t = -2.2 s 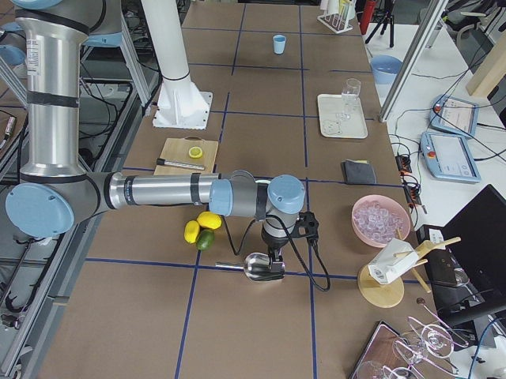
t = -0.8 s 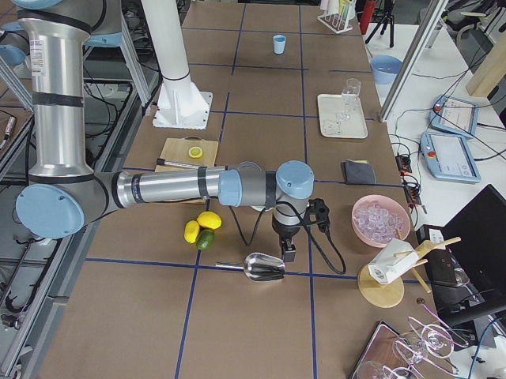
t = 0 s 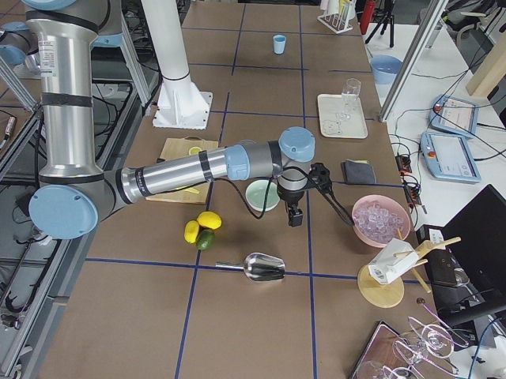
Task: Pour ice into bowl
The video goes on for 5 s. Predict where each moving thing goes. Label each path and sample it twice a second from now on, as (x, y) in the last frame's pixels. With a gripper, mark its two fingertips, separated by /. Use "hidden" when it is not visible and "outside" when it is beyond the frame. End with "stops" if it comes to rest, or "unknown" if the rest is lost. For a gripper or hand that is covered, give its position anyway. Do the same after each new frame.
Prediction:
pale green bowl: (263, 195) (263, 195) (263, 195) (263, 195) (263, 195) (263, 195) (264, 189) (271, 161) (277, 134) (282, 111) (281, 105)
robot's right gripper: (283, 201)/(292, 225) (278, 185)/(283, 207) (273, 186)/(275, 204) (270, 200)/(272, 214) (266, 203)/(267, 216) (264, 208)/(264, 212) (264, 201)/(264, 202) (268, 177)/(268, 178) (276, 144)/(276, 145) (283, 117)/(283, 118) (280, 109)/(280, 110)

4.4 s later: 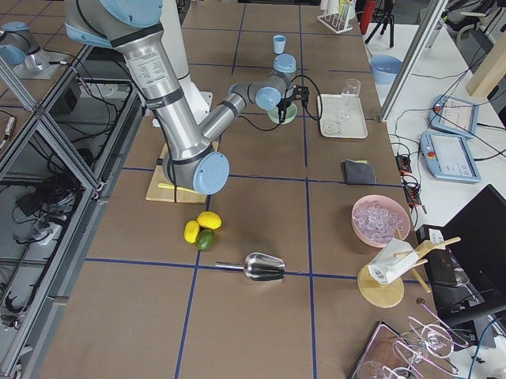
pale green bowl: (282, 112) (281, 106) stops
robot's left gripper: outside outside outside outside outside outside outside outside (302, 1)/(296, 7) (297, 16)/(293, 22) (291, 24)/(289, 30)
robot's right gripper: (281, 122)/(281, 123) (281, 110)/(281, 111) (278, 108)/(278, 109) (278, 109)/(278, 110) (281, 105)/(280, 113) (301, 101)/(301, 115) (313, 123)/(316, 140) (306, 179)/(312, 200) (289, 211)/(292, 235) (287, 214)/(289, 239) (286, 215)/(288, 240)

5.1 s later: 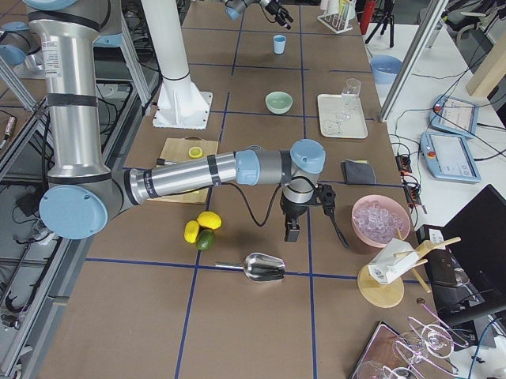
robot's left gripper: (290, 24)/(288, 31) (286, 27)/(284, 34) (281, 30)/(281, 38) (279, 34)/(278, 41) (278, 37)/(277, 45) (277, 42)/(277, 50) (278, 44)/(278, 52) (278, 46)/(278, 54) (279, 47)/(279, 52) (280, 46)/(279, 51) (283, 51)/(279, 57)

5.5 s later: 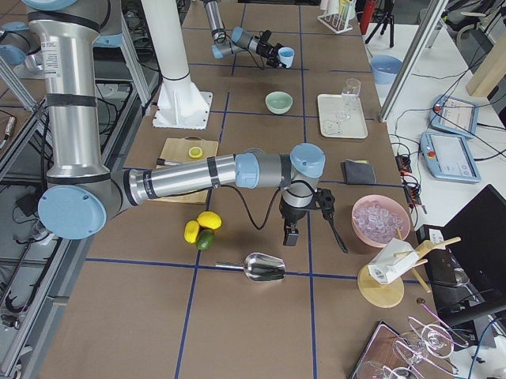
light blue cup: (286, 57) (291, 66) (291, 71) (289, 74) (287, 74) (286, 74) (284, 75) (283, 74) (287, 70) (290, 65) (293, 58)
robot's left gripper: (289, 60)/(284, 68) (296, 68)/(291, 78) (297, 69)/(292, 81) (296, 70)/(290, 81) (295, 67)/(291, 77) (292, 68)/(288, 76) (288, 69)/(285, 76) (288, 68)/(285, 75) (288, 65)/(285, 74) (297, 59)/(293, 71) (305, 58)/(298, 70)
robot's right gripper: (285, 219)/(286, 244) (285, 222)/(286, 246) (284, 223)/(284, 248) (284, 226)/(284, 251) (285, 228)/(284, 254) stops

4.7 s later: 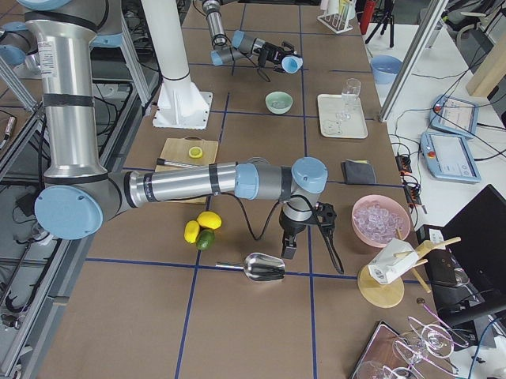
light blue cup: (292, 64) (294, 56) (296, 47) (295, 38) (291, 34) (288, 36) (284, 38) (282, 40) (280, 42) stops
robot's left gripper: (300, 59)/(295, 71) (306, 57)/(299, 68) (303, 50)/(297, 59) (294, 44)/(291, 50) (292, 35)/(291, 41) (289, 34)/(288, 40) (284, 42)/(282, 48) (281, 44)/(280, 50) (279, 46)/(278, 52) (278, 44)/(276, 52) (279, 39)/(278, 47)

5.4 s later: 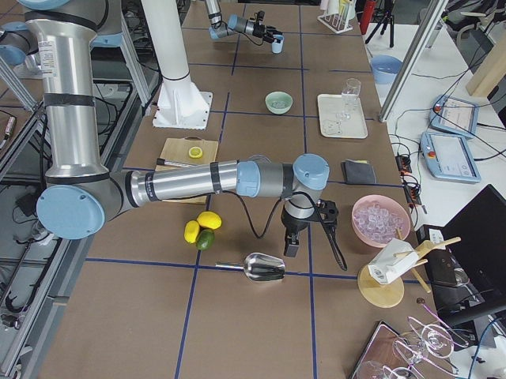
robot's left gripper: (280, 34)/(279, 41) (282, 29)/(279, 37) (294, 25)/(288, 36) (307, 9)/(300, 21) outside outside outside stops
robot's right gripper: (288, 228)/(288, 254) (289, 228)/(288, 253) (289, 228)/(288, 254) (289, 228)/(288, 253) (289, 227)/(289, 252) (292, 223)/(292, 249) (297, 190)/(303, 212) (293, 134)/(300, 153) (281, 106)/(283, 122) (277, 103)/(277, 117) (278, 105)/(277, 117)

